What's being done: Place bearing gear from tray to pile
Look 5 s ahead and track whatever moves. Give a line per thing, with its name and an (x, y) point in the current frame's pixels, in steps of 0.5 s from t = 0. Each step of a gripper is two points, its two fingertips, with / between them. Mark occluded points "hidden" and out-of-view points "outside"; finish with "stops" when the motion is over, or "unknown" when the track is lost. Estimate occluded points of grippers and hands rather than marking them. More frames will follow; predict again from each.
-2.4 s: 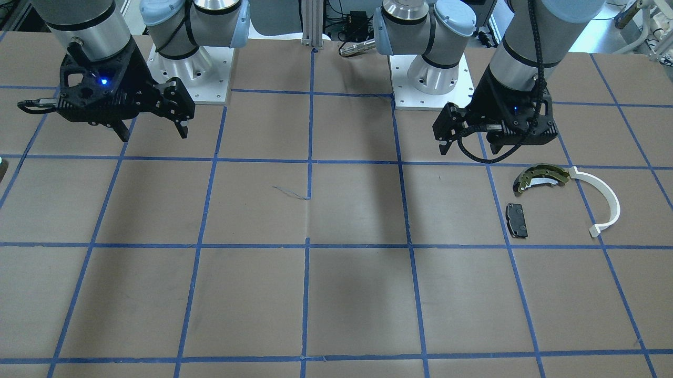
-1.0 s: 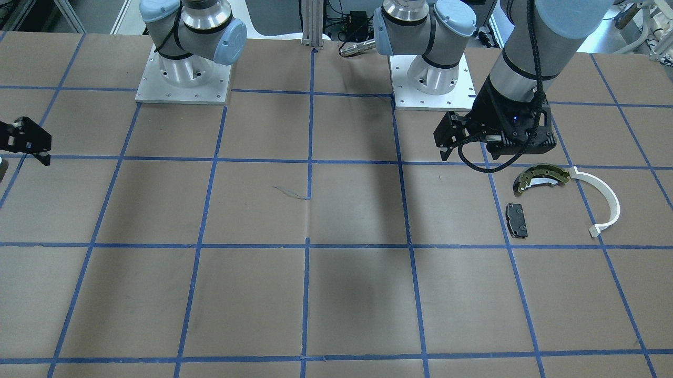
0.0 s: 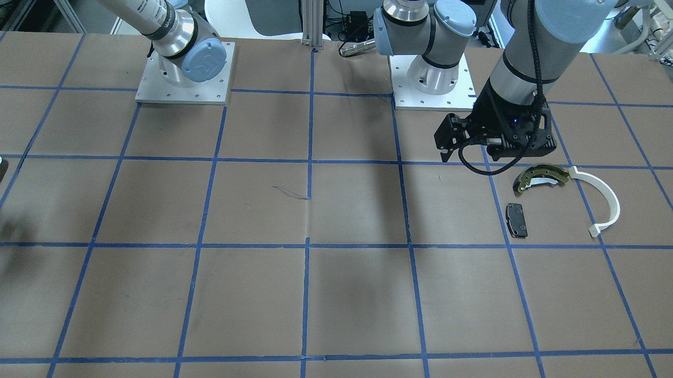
robot's left gripper: (490, 158)/(444, 160) (494, 158)/(448, 159) (495, 159)/(449, 161) (495, 160)/(448, 162) (494, 161)/(447, 162) (492, 155)/(446, 156) (491, 152)/(445, 154) (492, 154)/(446, 156) (491, 154)/(446, 155) (489, 157)/(444, 159) (476, 167)/(433, 169)
robot's right gripper: outside outside outside outside outside outside (103, 219)/(90, 219) (272, 205)/(262, 205) (338, 202)/(329, 201) (332, 220)/(308, 220) (216, 221)/(170, 225)

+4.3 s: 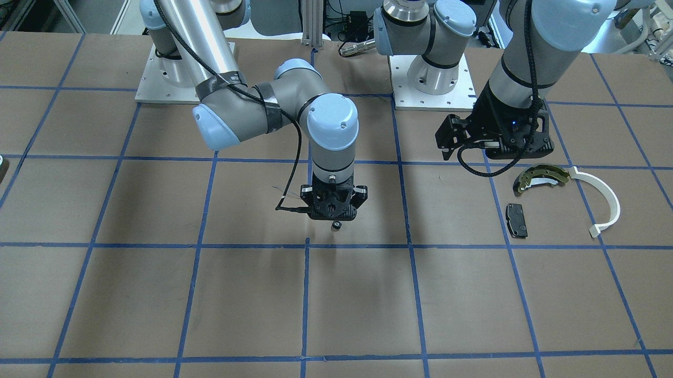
robot's left gripper: (491, 155)/(445, 157) (485, 162)/(441, 164) (446, 185)/(404, 187) (391, 212)/(351, 212) (368, 226)/(331, 226) (357, 231)/(324, 230) (355, 231)/(327, 230) (346, 231)/(334, 230) (354, 232)/(344, 231) (424, 232)/(413, 231) (513, 221)/(502, 219)
robot's right gripper: (340, 210)/(327, 210) (275, 223)/(232, 226) (108, 211)/(60, 221) outside outside outside outside outside outside outside outside

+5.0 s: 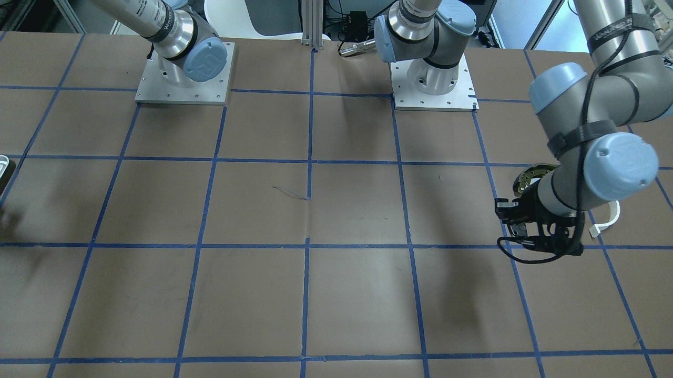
robot's left gripper: (514, 221)/(503, 219) (567, 208)/(558, 207) (570, 211)/(561, 210) (560, 213)/(551, 212) (549, 213)/(541, 212) (550, 213)/(539, 211) (576, 218)/(542, 212) (580, 222)/(542, 218) (533, 224)/(493, 223) (446, 219)/(407, 221) (395, 214)/(358, 217)
robot's right gripper: outside outside outside outside (106, 238)/(95, 245) (245, 226)/(234, 230) (335, 200)/(325, 201) (353, 207)/(336, 207) (296, 218)/(252, 220) (214, 184)/(161, 183) (204, 151)/(146, 150)

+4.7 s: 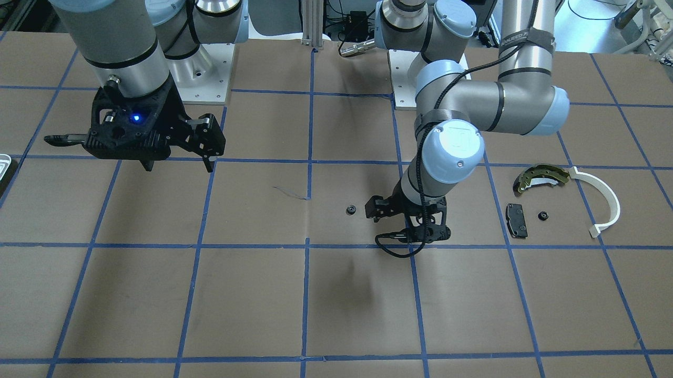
small black bearing gear: (351, 209) hidden hidden hidden hidden hidden hidden hidden hidden (572, 215) (567, 216)
robot's left gripper: (417, 215)/(379, 218) (386, 212)/(351, 215) (376, 211)/(343, 213) (370, 210)/(340, 213) (365, 211)/(341, 213) (356, 212)/(347, 213) (368, 219)/(359, 219) (458, 225)/(448, 225) (551, 216)/(542, 215) (576, 217)/(567, 215) (573, 224)/(566, 222)
robot's right gripper: (209, 168)/(153, 166) (202, 146)/(144, 146) (201, 139)/(144, 140) (201, 139)/(144, 141) (201, 140)/(143, 142) (202, 142)/(146, 144) (203, 143)/(147, 145) stops

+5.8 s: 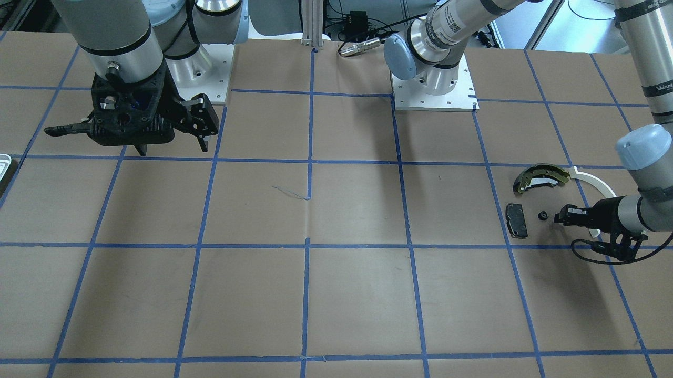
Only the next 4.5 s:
robot's left gripper: (562, 221)/(555, 219) (561, 220)/(554, 218) (564, 220)/(552, 216) (581, 219)/(561, 215) (610, 210)/(574, 208) (566, 199)/(521, 195) (507, 176)/(460, 172) (474, 150)/(426, 146) (470, 137)/(422, 133) (470, 134)/(423, 131)
robot's right gripper: (203, 147)/(147, 150) (203, 147)/(147, 150) (202, 147)/(146, 151) (200, 147)/(144, 151) (199, 148)/(143, 151) (197, 150)/(140, 154) (197, 150)/(140, 154) (194, 143)/(136, 146) (189, 130)/(131, 132) (187, 130)/(129, 133)

